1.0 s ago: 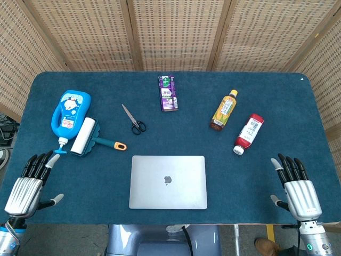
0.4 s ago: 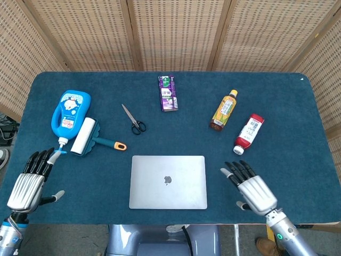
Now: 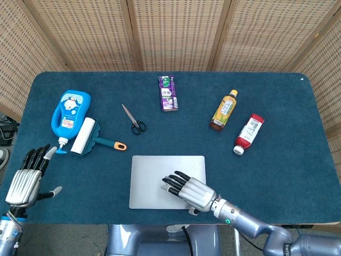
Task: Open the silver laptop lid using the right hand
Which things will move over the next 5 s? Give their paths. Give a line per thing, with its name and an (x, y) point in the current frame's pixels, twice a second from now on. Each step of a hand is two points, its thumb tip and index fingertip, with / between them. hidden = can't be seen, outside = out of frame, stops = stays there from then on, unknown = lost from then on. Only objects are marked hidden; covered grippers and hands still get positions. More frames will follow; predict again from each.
silver laptop: (168, 182) (168, 182) (168, 182) (168, 182) (167, 179) (167, 169) (173, 161) stops
left robot hand: (61, 188)/(56, 147) (60, 185)/(54, 145) (61, 185)/(55, 145) (60, 185)/(55, 145) (61, 185)/(56, 145) (63, 186)/(59, 146) (71, 187)/(72, 148) (108, 169)/(110, 155) (127, 177)/(131, 163) (131, 184)/(144, 167) (136, 186)/(151, 168)
right robot hand: (190, 212)/(161, 187) (169, 213)/(141, 191) (168, 213)/(140, 193) (167, 212)/(139, 191) (164, 207)/(140, 187) (162, 194)/(142, 177) (169, 178)/(151, 159) (172, 172)/(152, 151) (173, 169)/(155, 147) (172, 166)/(154, 145) (172, 159)/(154, 139)

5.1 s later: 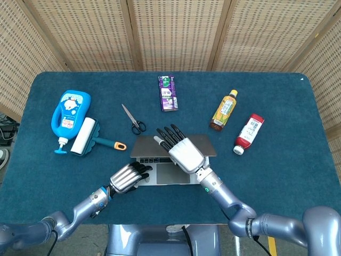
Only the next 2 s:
silver laptop: (173, 159) (174, 161) (173, 151) (173, 147) (173, 147)
right robot hand: (172, 158)/(155, 137) (178, 139)/(165, 118) (185, 124)/(175, 102) (193, 114)/(185, 91) (193, 116)/(184, 92)

